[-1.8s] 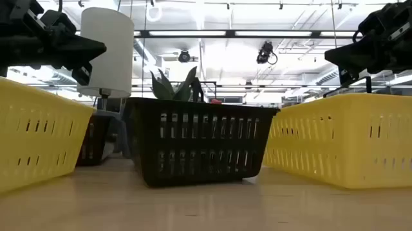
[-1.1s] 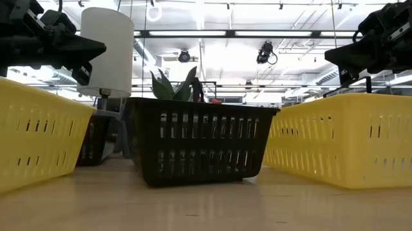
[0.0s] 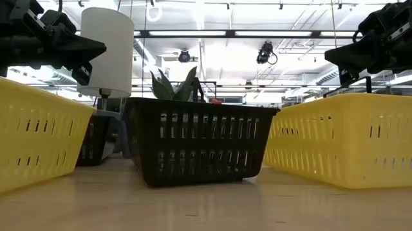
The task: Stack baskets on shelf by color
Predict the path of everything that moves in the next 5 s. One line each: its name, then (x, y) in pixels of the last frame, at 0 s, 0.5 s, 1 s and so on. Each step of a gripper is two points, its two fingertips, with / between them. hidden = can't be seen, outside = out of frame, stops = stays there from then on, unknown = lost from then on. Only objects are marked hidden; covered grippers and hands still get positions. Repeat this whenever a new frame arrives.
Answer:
robot's left gripper: (106, 50)/(104, 47) (106, 50)/(104, 47) (106, 50)/(104, 47) (109, 45)/(108, 43) (112, 35)/(111, 32) outside outside outside (146, 9)/(146, 9) (114, 69)/(119, 67) (108, 97)/(119, 97)

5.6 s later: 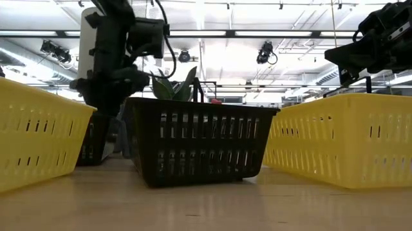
translucent grey bin: (98, 133) (96, 133) (93, 107) (107, 73) (131, 45) (145, 60) (158, 75) (164, 92) (161, 95) (160, 98) (162, 114)
robot's left gripper: (98, 128)/(109, 128) (98, 137)/(101, 137) (94, 119)/(94, 119) (117, 56)/(117, 56) (147, 10)/(147, 9) (158, 17)/(159, 16) (157, 60)/(157, 60) (154, 85)/(155, 80) (147, 86)/(148, 83) (146, 83)/(146, 83) (155, 84)/(156, 83)

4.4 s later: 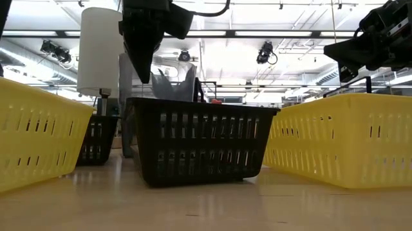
translucent grey bin: (159, 94) (162, 111) (164, 124) stops
robot's left gripper: (145, 83)/(145, 83) (154, 84)/(155, 83) (175, 67)/(180, 61) (270, 10)/outside outside outside outside outside (327, 2)/outside (174, 24)/(153, 11) (48, 49)/(28, 37)
robot's right gripper: (323, 50)/(323, 51) (323, 50)/(323, 51) (323, 50)/(323, 51) (324, 48)/(323, 49) (322, 45)/(321, 46) (322, 44)/(321, 45) (322, 44)/(321, 45) (322, 41)/(321, 42) stops

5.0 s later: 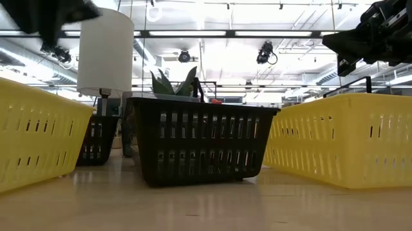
black slotted basket: hidden hidden hidden hidden hidden hidden (17, 79) (48, 55) (55, 61) (63, 66) (71, 76)
black slotted basket: (80, 141) (80, 141) (80, 141) (84, 141) (91, 141) stops
robot's left gripper: (48, 49)/(28, 37) outside outside outside outside outside outside (49, 21)/(49, 20) (84, 2)/(85, 2) (76, 33)/(76, 32) (70, 57)/(70, 56)

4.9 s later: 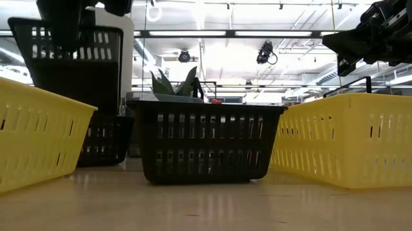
black slotted basket: (207, 142) (207, 142) (207, 142) (207, 142) (207, 142) (207, 142) (207, 142) (200, 116) (189, 74) (172, 42) (128, 52)
black slotted basket: (70, 71) (75, 96) (80, 121) (84, 136) stops
black slotted basket: (94, 141) (90, 141) (86, 140) stops
robot's left gripper: (69, 52)/(69, 52) (60, 95)/(60, 94) (82, 80)/(78, 64) (165, 17)/outside (218, 53)/(221, 10) (230, 77)/(232, 60) (224, 105)/(227, 89) (212, 130)/(212, 126) (198, 83)/(198, 80) outside outside

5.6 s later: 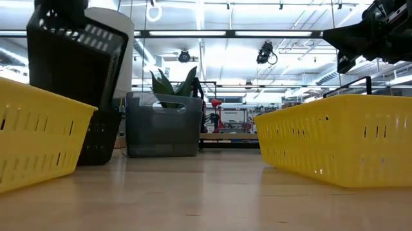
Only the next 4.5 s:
black slotted basket: (76, 64) (73, 90) (69, 116) (67, 132) stops
black slotted basket: (82, 136) (76, 136) (71, 136) (67, 135) stops
black slotted basket: (82, 140) (76, 140) (71, 139) (67, 139) stops
robot's left gripper: (81, 29)/(81, 27) (62, 56)/(62, 54) (58, 75)/(56, 57) (73, 37)/(66, 6) (66, 74)/(62, 54) (63, 82)/(61, 66) (42, 82)/(38, 66) outside outside outside

